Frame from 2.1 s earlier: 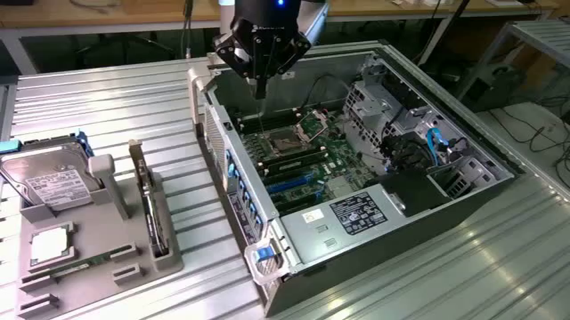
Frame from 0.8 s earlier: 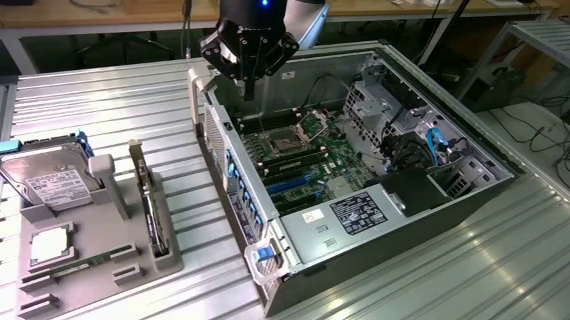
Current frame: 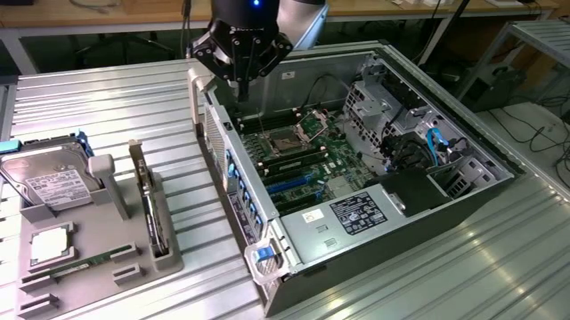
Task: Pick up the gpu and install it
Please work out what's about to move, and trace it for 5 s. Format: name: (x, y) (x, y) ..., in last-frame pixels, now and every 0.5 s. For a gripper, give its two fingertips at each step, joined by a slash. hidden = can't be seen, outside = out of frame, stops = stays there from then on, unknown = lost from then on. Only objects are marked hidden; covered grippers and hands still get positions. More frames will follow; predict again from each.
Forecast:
gripper: (242, 98)/(242, 98) (239, 98)/(238, 99) (236, 99)/(236, 99) (234, 99)/(233, 99) (231, 100)/(231, 100) (228, 100)/(228, 100) (225, 101)/(224, 101) (222, 101)/(221, 101) (219, 102)/(219, 102) stops

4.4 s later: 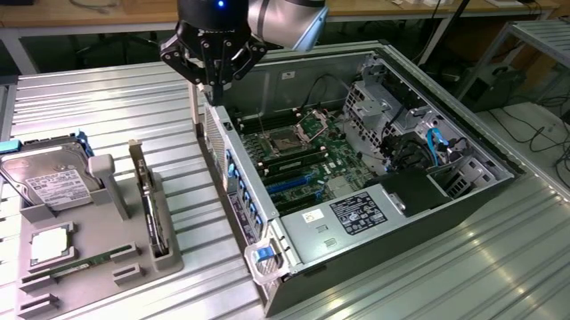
gripper: (218, 102)/(217, 102) (216, 102)/(215, 102) (214, 103)/(213, 103) (211, 103)/(210, 103) (208, 105)/(208, 105) (207, 107)/(206, 107) (204, 110)/(204, 110) (201, 114)/(201, 114) (195, 118)/(194, 118) (176, 125)/(176, 125) (133, 140)/(132, 140)

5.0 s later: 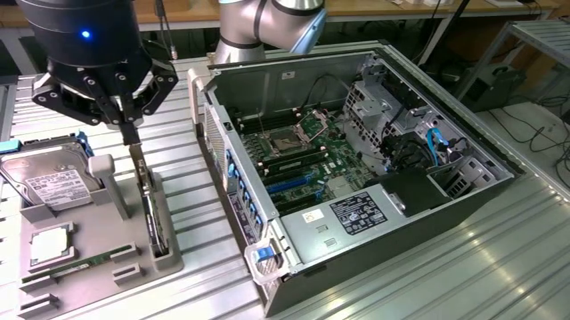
gripper: (133, 140)/(132, 140) (122, 142)/(122, 142) (117, 144)/(116, 144) (117, 144)/(116, 144) (117, 144)/(116, 144) (120, 143)/(113, 145) (127, 142)/(106, 146) (139, 137)/(90, 147) (142, 141)/(91, 153) (144, 146)/(94, 158) (144, 148)/(95, 159)

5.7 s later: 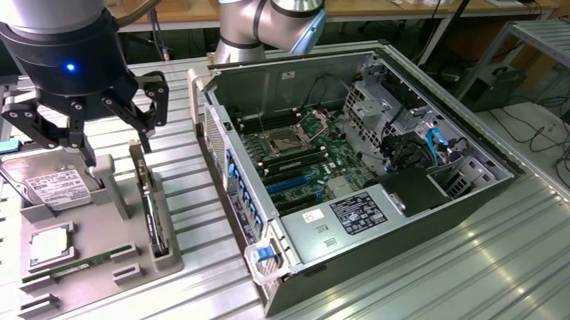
gripper: (145, 149)/(96, 161) (145, 150)/(96, 162) (146, 152)/(97, 164) (146, 155)/(99, 167) (147, 157)/(100, 169) (148, 159)/(101, 171) (148, 161)/(102, 173) (149, 164)/(103, 176) stops

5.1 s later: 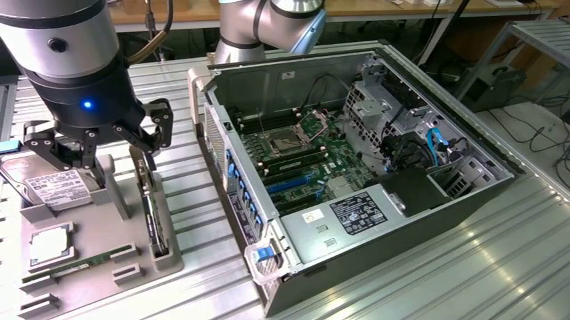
gripper: (150, 167)/(105, 179) (150, 168)/(105, 179) (151, 168)/(106, 180) (151, 169)/(106, 181) (151, 171)/(107, 182) (152, 173)/(108, 184) (153, 176)/(109, 188) (154, 180)/(111, 192) (155, 183)/(112, 195) (156, 187)/(113, 199) (157, 190)/(115, 202)

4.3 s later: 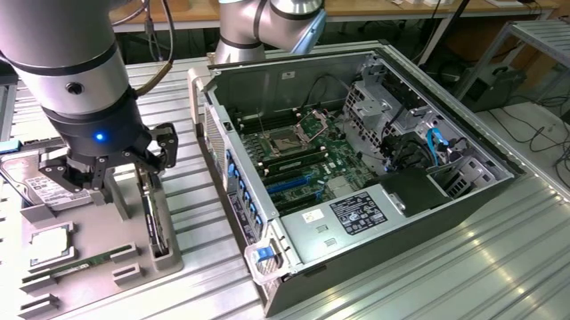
gripper: (156, 185)/(113, 197) (157, 189)/(114, 201) (158, 192)/(116, 205) (159, 196)/(118, 208) (161, 200)/(121, 212) (165, 202)/(126, 214) (166, 205)/(127, 217) (167, 208)/(129, 220) (168, 212)/(131, 223) stops

